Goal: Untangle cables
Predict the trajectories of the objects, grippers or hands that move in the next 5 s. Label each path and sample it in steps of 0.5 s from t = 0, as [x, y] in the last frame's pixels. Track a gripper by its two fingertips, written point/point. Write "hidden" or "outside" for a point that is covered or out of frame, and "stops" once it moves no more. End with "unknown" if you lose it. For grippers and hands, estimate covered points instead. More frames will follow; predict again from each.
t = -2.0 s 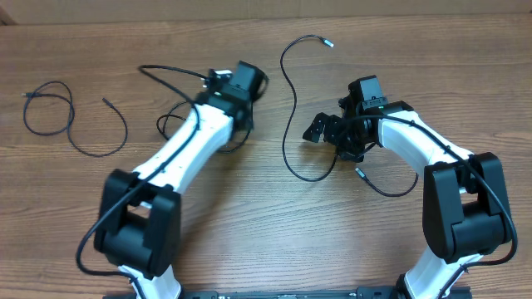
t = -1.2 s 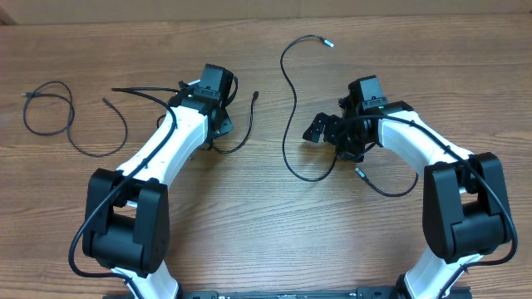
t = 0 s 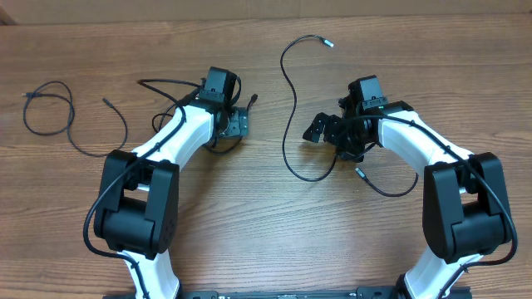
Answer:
robot's left gripper: [204, 128]/[240, 125] [207, 121]/[246, 117] [200, 133]/[228, 127] [201, 131]/[226, 125] [220, 134]/[248, 131] [204, 144]/[236, 143] [193, 142]/[229, 141] [197, 129]/[228, 127] [206, 127]/[227, 124] [205, 130]/[216, 129] [203, 135]/[203, 135]

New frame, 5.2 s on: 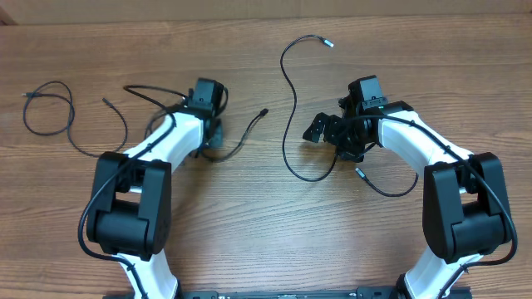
black cable with black plugs: [202, 133] [137, 99] [130, 113] [148, 122] stops
robot's left gripper: [196, 136]/[196, 136] [128, 101]/[128, 101] [94, 128]/[120, 106] [129, 132]/[159, 108] [149, 139]/[180, 117] stops
robot's right gripper: [306, 136]/[335, 152] [306, 136]/[335, 152] [306, 136]/[335, 152] [306, 136]/[335, 151] [301, 130]/[323, 142] [318, 129]/[348, 146] [313, 116]/[343, 133] [267, 131]/[299, 140] [283, 145]/[283, 145] [271, 169]/[275, 170] [273, 153]/[273, 153]

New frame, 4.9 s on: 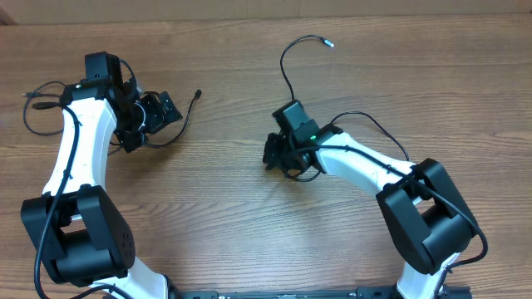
black cable with silver plugs: [334, 121] [334, 121] [334, 121] [309, 139] [287, 154] [287, 154] [287, 154] [287, 154] [288, 153] [289, 150] [289, 147]
robot's right gripper: [268, 157]/[268, 157] [283, 153]/[284, 154] [280, 163]/[280, 163] [238, 194]/[239, 195] [206, 207]/[206, 207] [252, 165]/[252, 165] [337, 186]/[337, 186] [352, 174]/[353, 174] [352, 141]/[353, 141] [346, 127]/[346, 127] [337, 133]/[337, 133]

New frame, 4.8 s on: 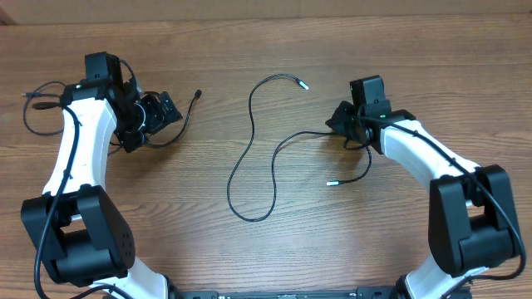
black cable with silver plugs: [290, 149] [287, 146] [284, 143] stops
robot's left gripper: [150, 139]/[180, 117] [150, 139]/[180, 117] [150, 139]/[180, 117] [150, 139]/[180, 117] [150, 139]/[180, 117] [150, 140]/[180, 117] [150, 140]/[180, 117] [182, 137]/[214, 120] [234, 132]/[271, 134] [255, 127]/[264, 129] [250, 135]/[266, 138]
robot's right gripper: [339, 122]/[339, 122] [328, 143]/[329, 143] [318, 132]/[318, 132] [275, 123]/[275, 123] [288, 130]/[288, 130] [351, 125]/[372, 140] [374, 128]/[407, 148] stops

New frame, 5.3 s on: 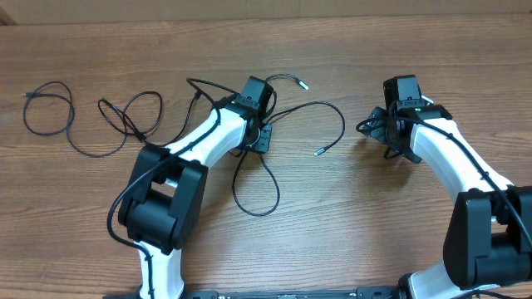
black cable with silver plugs: [281, 140] [280, 140] [278, 138] [276, 137] [253, 130] [219, 122] [173, 119] [154, 122] stops
robot's left gripper: [245, 141]/[259, 143] [245, 135]/[261, 138] [249, 131]/[259, 132] [255, 130]/[255, 130] [253, 126]/[253, 126] [195, 93]/[195, 93] [141, 101]/[142, 101] [115, 109]/[116, 109] [108, 115]/[132, 105] [143, 128]/[178, 113] [182, 156]/[216, 149]

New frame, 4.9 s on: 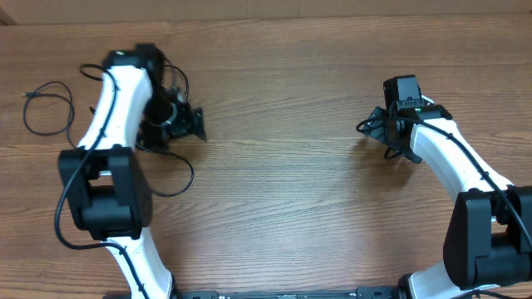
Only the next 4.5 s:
robot's left gripper: [173, 151]/[208, 141] [199, 179]/[231, 179] [189, 198]/[227, 196] [189, 197]/[227, 195] [188, 195]/[226, 193] [191, 131]/[230, 136] [187, 158]/[224, 164] [172, 177]/[209, 176] [165, 192]/[201, 186] [164, 196]/[201, 190]

